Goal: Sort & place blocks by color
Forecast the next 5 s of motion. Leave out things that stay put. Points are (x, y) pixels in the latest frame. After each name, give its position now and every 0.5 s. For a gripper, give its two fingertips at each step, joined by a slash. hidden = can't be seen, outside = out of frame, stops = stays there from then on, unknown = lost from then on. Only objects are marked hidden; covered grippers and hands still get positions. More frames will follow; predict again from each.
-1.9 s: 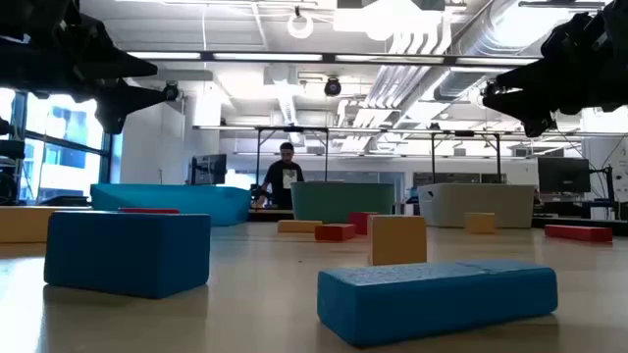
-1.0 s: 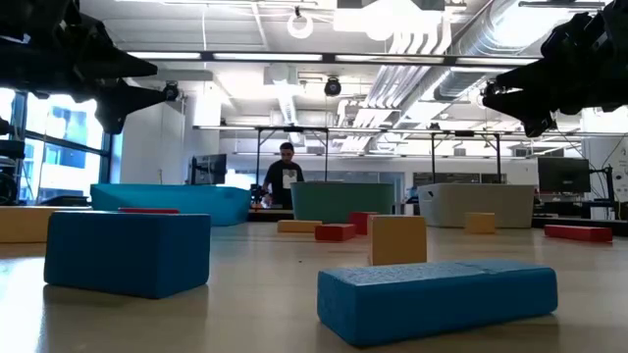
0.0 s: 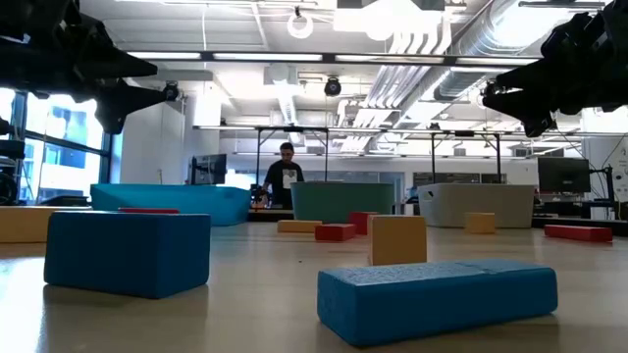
robot's left gripper: (167, 97)/(158, 73) (167, 97)/(158, 73) (167, 97)/(158, 73) (167, 97)/(158, 73) (169, 67)/(164, 39) (181, 68)/(185, 48) (190, 97)/(195, 80) (174, 152)/(180, 142) (159, 190)/(164, 186) (151, 205)/(153, 205) (145, 220)/(146, 224)

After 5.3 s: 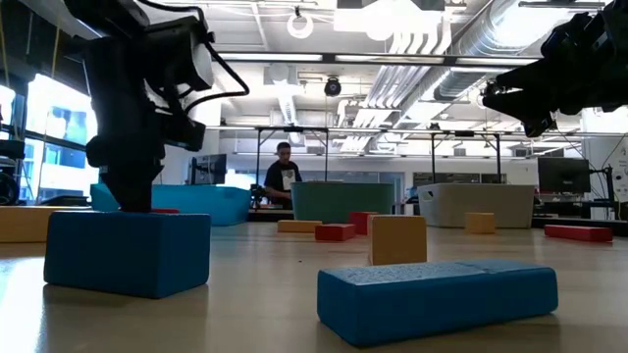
red rectangular block: (149, 223) (195, 183) (241, 144) (246, 137) (223, 154) (208, 175) (205, 187) hidden hidden hidden hidden
robot's left gripper: (145, 228)/(144, 232) (168, 211)/(166, 211) (244, 149)/(245, 148) (243, 143)/(247, 143) (211, 155)/(217, 155) (203, 181)/(210, 181) (200, 190)/(209, 191) (198, 191)/(210, 191) (224, 169)/(234, 167) (228, 148)/(237, 145) (231, 146)/(239, 143)
robot's right gripper: (494, 85)/(482, 103) (494, 85)/(482, 103) (494, 85)/(482, 103) (494, 85)/(482, 103) (494, 85)/(482, 103) (493, 85)/(482, 103) (481, 76)/(478, 99) (482, 52)/(480, 79) (487, 50)/(494, 71) (490, 96)/(509, 109) (484, 139)/(507, 147)

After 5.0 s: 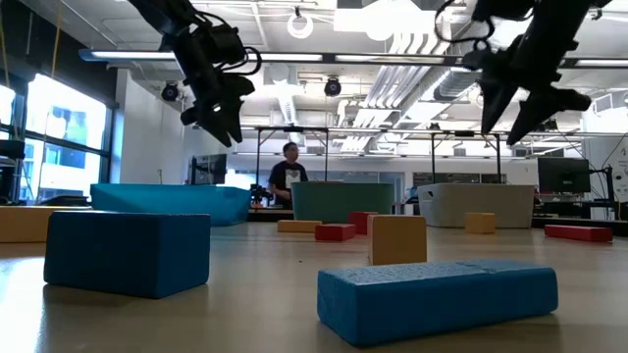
yellow cube: (480, 223) (480, 223) (480, 223) (477, 218) (470, 208) (417, 149) (438, 148) (473, 177) hidden hidden hidden
robot's right gripper: (484, 139)/(507, 147) (468, 175)/(494, 180) (464, 210)/(488, 210) (472, 235)/(488, 233) (458, 215)/(468, 214) (398, 147)/(406, 148) (439, 153)/(447, 153) (468, 191)/(478, 191) (467, 206)/(483, 206) (460, 196)/(476, 197) (435, 151)/(448, 152)

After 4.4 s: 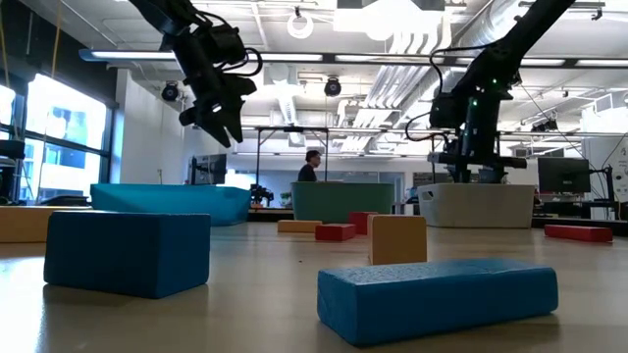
thick blue block: (128, 253) (128, 253) (128, 253) (128, 253) (128, 253) (128, 253) (128, 253) (131, 251) (148, 243) (176, 227) (244, 184)
robot's left gripper: (230, 147)/(240, 143) (223, 150)/(235, 144) (243, 141)/(249, 133) (242, 119)/(238, 102) (215, 76)/(193, 47) (194, 84)/(150, 47) (196, 159)/(136, 140) (159, 241)/(64, 256) (152, 251)/(112, 259) (169, 247)/(167, 247) (257, 182)/(257, 182)
robot's right gripper: (461, 202)/(478, 203) (441, 161)/(455, 161) (416, 123)/(430, 125) (403, 115)/(416, 118) (394, 109)/(407, 114) stops

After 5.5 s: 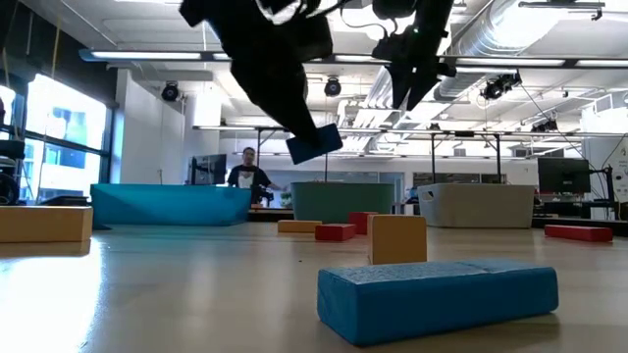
thick blue block: (314, 143) (315, 146) (316, 133) (320, 135) (324, 161) (323, 176) hidden hidden hidden hidden hidden
robot's left gripper: (318, 145)/(318, 145) (319, 146)/(319, 146) (323, 128)/(323, 128) (322, 140)/(322, 140) (331, 160)/(332, 160) (324, 182)/(325, 182) (322, 181)/(327, 180) (317, 142)/(322, 139) (316, 129)/(320, 127) (299, 133)/(303, 129) (293, 108)/(298, 103)
robot's right gripper: (396, 109)/(407, 111) (393, 108)/(406, 110) (393, 108)/(407, 110) (393, 108)/(408, 110) (393, 108)/(408, 110) (393, 108)/(408, 110) (386, 105)/(400, 110) (410, 107)/(432, 112) (407, 141)/(429, 146) (371, 169)/(387, 178) (363, 192)/(373, 197)

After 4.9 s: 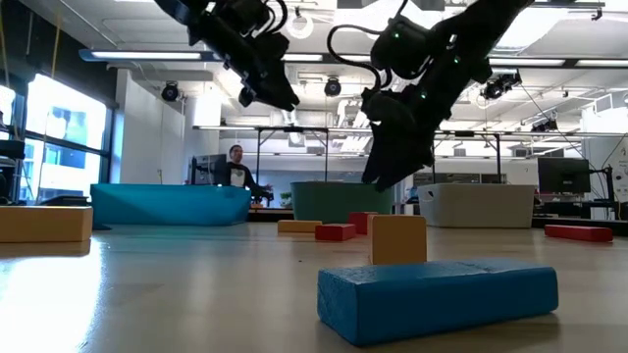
red cube: (363, 223) (363, 223) (362, 223) (361, 222) (352, 206) (329, 163) (312, 124) (304, 105) (302, 101) (298, 96) (296, 94)
robot's left gripper: (293, 109)/(298, 104) (293, 109)/(297, 104) (292, 109)/(297, 105) (292, 110)/(297, 105) (290, 111)/(295, 106) (279, 116)/(285, 109) (274, 116)/(283, 102) (283, 110)/(292, 95) (290, 106)/(300, 89) stops
robot's right gripper: (363, 185)/(374, 192) (356, 213)/(368, 215) (356, 225)/(369, 225) (355, 223)/(361, 223) (344, 205)/(350, 205) (319, 157)/(324, 157) (307, 122)/(311, 122) (303, 102)/(306, 101) (301, 101)/(304, 100) (293, 93)/(296, 92) (292, 91)/(295, 89)

